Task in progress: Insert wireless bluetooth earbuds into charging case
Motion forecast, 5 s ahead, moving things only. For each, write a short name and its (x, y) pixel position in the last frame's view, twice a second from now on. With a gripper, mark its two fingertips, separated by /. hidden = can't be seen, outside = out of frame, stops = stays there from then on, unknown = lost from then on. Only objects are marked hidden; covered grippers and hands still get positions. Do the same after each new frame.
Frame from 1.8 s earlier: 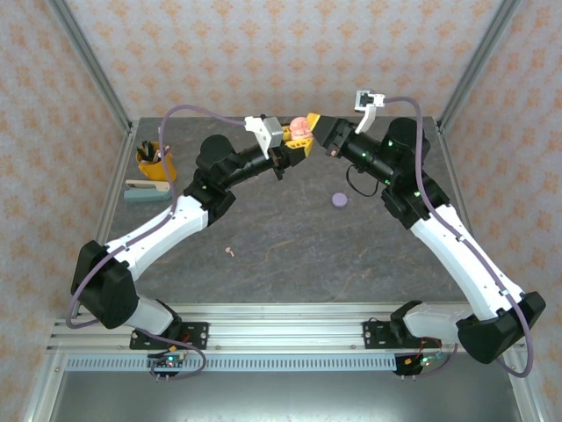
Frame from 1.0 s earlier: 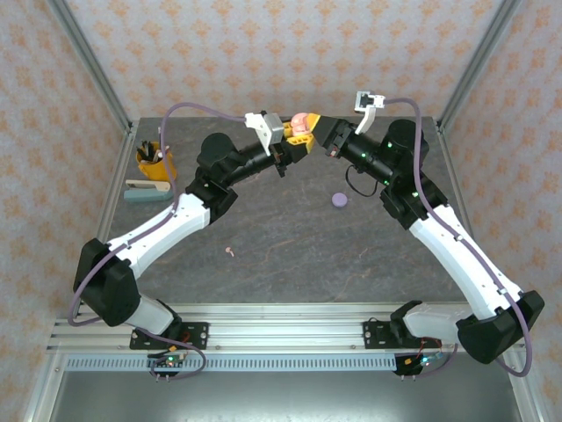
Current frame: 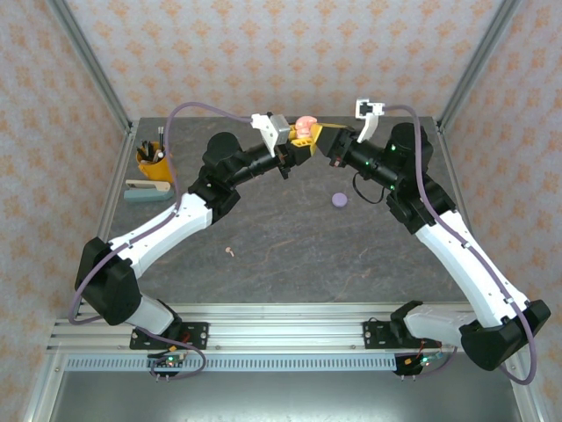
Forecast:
pink round charging case: (306, 128) (302, 126) (300, 128) (298, 131) (296, 134) (297, 134) (297, 135) (297, 136) (289, 132) (264, 116) (236, 92)
pink earbud: (306, 130) (302, 129) (300, 131) (299, 134) (297, 137) (302, 135) (303, 135) (304, 136) (295, 132) (270, 115) (242, 91)
left gripper: (297, 126)/(315, 138) (294, 124)/(311, 136) (292, 126)/(309, 137) (291, 129)/(307, 140) (289, 132)/(306, 143) (289, 133)/(307, 143) (289, 133)/(308, 143) (290, 134)/(309, 144) (281, 131)/(301, 139) (255, 118)/(276, 122) (227, 96)/(249, 98)
right gripper: (310, 133)/(311, 127) (305, 133)/(306, 127) (303, 134)/(305, 129) (301, 136)/(303, 131) (300, 139)/(302, 133) (304, 139)/(307, 134) (306, 136)/(308, 131) (306, 133)/(308, 127) (307, 147)/(309, 141) (297, 196)/(299, 190) (249, 243)/(248, 237)

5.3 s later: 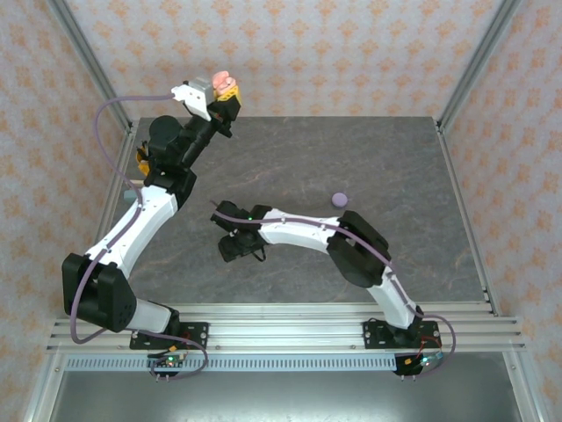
pink round charging case: (223, 83) (219, 82) (217, 83) (217, 83) (226, 99) (258, 128) hidden hidden (302, 142) (302, 144) hidden
pink earbud: (229, 82) (225, 80) (223, 81) (223, 81) (232, 97) (264, 127) hidden hidden hidden hidden hidden
left gripper: (214, 87)/(237, 87) (210, 86)/(233, 85) (208, 87)/(231, 86) (208, 87)/(231, 86) (217, 102)/(239, 102) (250, 129)/(270, 133) (276, 141)/(295, 149) (294, 142)/(312, 154) stops
right gripper: (226, 258)/(224, 252) (222, 257)/(220, 251) (226, 254)/(224, 250) (240, 253)/(239, 248) (273, 219)/(272, 214) (303, 166)/(303, 160) (305, 147)/(306, 141) (297, 147)/(297, 141) (303, 147)/(303, 141) (301, 148)/(301, 142) (298, 148)/(298, 142)

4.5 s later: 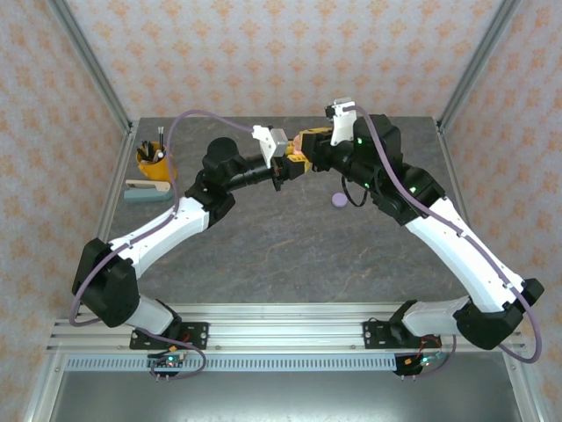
pink round charging case: (302, 144) hidden hidden hidden (299, 144) (299, 142) (300, 141) (301, 143) (305, 156) (310, 168) (307, 158)
pink earbud: hidden hidden hidden hidden hidden hidden hidden (307, 144) (310, 156) hidden hidden
left gripper: (293, 142)/(311, 156) (293, 141)/(310, 155) (292, 141)/(310, 154) (292, 141)/(309, 154) (292, 141)/(309, 154) (292, 140)/(309, 153) (292, 138)/(310, 151) (292, 140)/(312, 152) (297, 152)/(314, 165) (303, 163)/(318, 174) (299, 162)/(315, 170)
right gripper: (301, 148)/(301, 142) (298, 148)/(298, 142) (295, 148)/(295, 142) (296, 149)/(296, 143) (301, 149)/(301, 143) (300, 150)/(300, 144) (305, 150)/(305, 144) (324, 120)/(326, 114) (308, 139)/(309, 132) (310, 159)/(311, 153) (335, 173)/(337, 167)

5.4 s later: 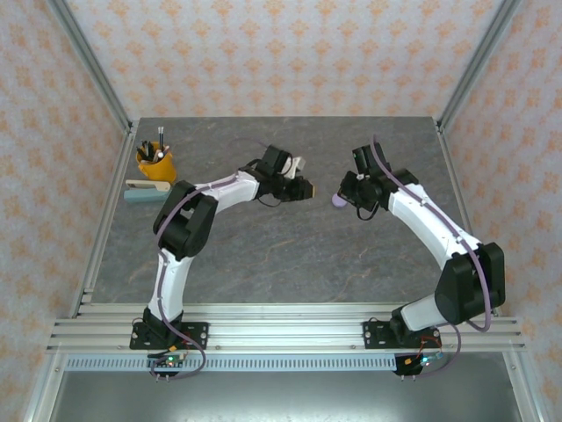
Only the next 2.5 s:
left gripper: (299, 193)/(314, 193) (284, 207)/(318, 193) (224, 208)/(267, 200) (164, 209)/(217, 207) (162, 200)/(208, 198) (161, 199)/(205, 197)
right gripper: (338, 195)/(340, 190) (343, 193)/(333, 183) (370, 196)/(386, 197) (396, 199)/(440, 212) (381, 195)/(425, 210) (381, 193)/(424, 207)

